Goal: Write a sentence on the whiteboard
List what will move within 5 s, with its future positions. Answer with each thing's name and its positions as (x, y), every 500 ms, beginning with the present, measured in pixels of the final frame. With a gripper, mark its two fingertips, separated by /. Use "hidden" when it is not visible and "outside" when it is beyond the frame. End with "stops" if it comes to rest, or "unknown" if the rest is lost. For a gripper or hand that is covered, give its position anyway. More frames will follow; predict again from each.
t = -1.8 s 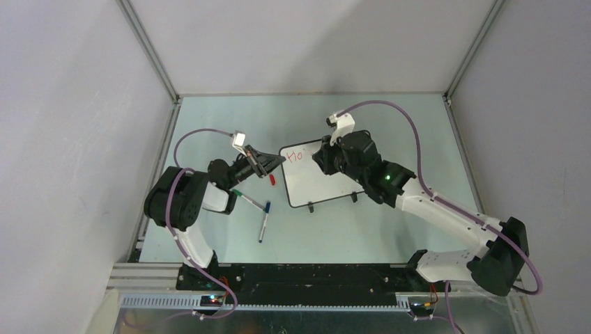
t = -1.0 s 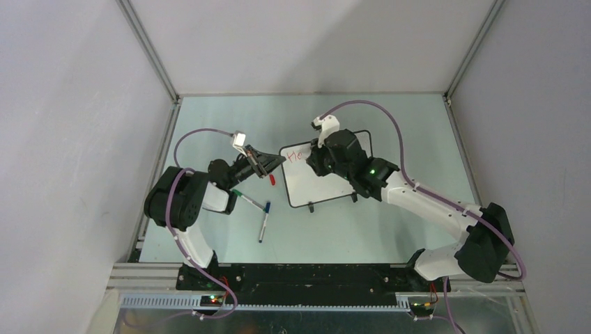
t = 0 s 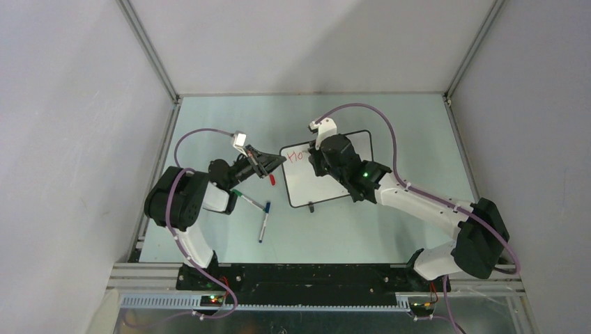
robot's right gripper: (311, 158)/(313, 157) (312, 158)/(313, 157) (311, 158)/(313, 158) (312, 161)/(313, 161) (312, 167)/(314, 166) (313, 172)/(314, 171) (314, 169)/(316, 169) (311, 158)/(312, 157) stops

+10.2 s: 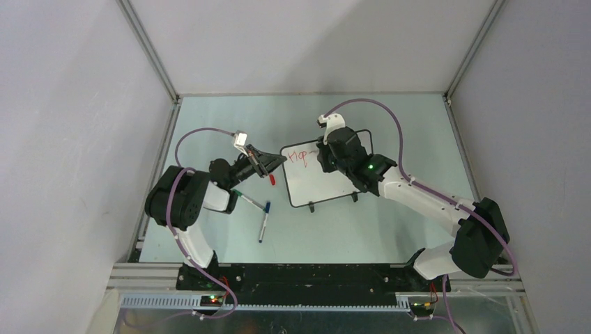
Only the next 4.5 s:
red marker: (319, 155) (319, 152) (318, 152) (316, 153) (317, 156) (322, 157) (327, 159) (331, 162) (333, 166) (336, 167)
robot's right gripper: (321, 156)/(322, 156) (321, 152)/(322, 152) (320, 152)/(321, 151) (317, 155)/(318, 155) (318, 160)/(320, 159) (322, 157)/(323, 157) (324, 156)/(326, 156) (331, 162)/(332, 162) (333, 165)/(334, 165) (335, 166)/(337, 166)

